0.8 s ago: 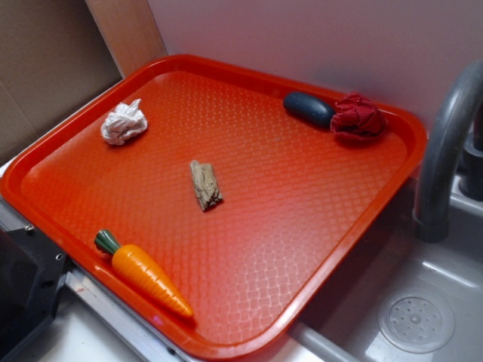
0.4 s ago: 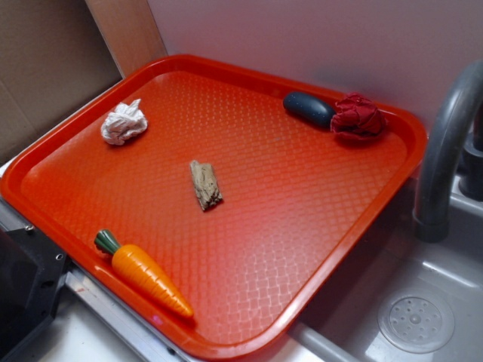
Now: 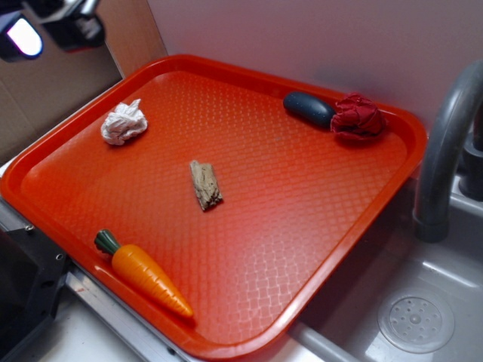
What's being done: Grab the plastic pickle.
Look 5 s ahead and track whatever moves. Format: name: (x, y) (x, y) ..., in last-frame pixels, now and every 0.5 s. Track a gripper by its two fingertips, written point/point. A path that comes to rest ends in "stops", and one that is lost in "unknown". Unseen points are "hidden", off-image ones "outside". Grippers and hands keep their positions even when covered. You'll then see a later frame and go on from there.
dark green plastic pickle: (309, 109) (309, 109) (309, 109) (309, 109) (309, 109) (308, 108) (305, 107) (302, 105) stops
crumpled red paper: (358, 118) (358, 118) (358, 118) (358, 118) (358, 118) (362, 118) (368, 119) (373, 120) stops
robot's right gripper: (51, 44)/(99, 36) (65, 48)/(117, 33) (94, 58)/(146, 41) (193, 100)/(246, 80) (267, 105)/(325, 88) (293, 117)/(350, 105) (293, 121)/(349, 112) (268, 103)/(324, 91) (238, 83)/(292, 61) (254, 91)/(307, 76) (256, 87)/(310, 77)

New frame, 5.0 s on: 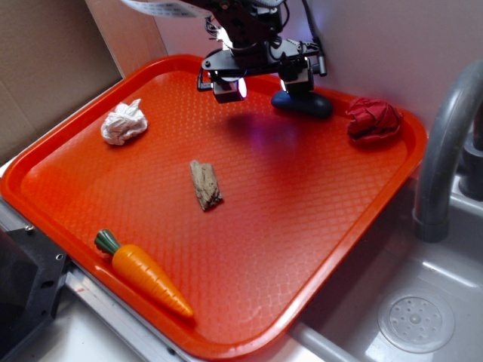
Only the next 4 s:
dark green plastic pickle: (302, 103) (304, 103) (304, 104) (305, 105) (305, 105) (307, 111) (288, 118) (252, 112) (140, 57)
crumpled red paper: (374, 120) (376, 120) (375, 120) (374, 120) (374, 120) (386, 123) stops
robot's right gripper: (256, 87)/(310, 77) (264, 89)/(318, 81) (245, 118)/(300, 114) (203, 90)/(261, 80) (267, 85)/(324, 77) (292, 103)/(347, 99) (280, 122)/(326, 119) (262, 113)/(292, 108) (171, 59)/(202, 59)

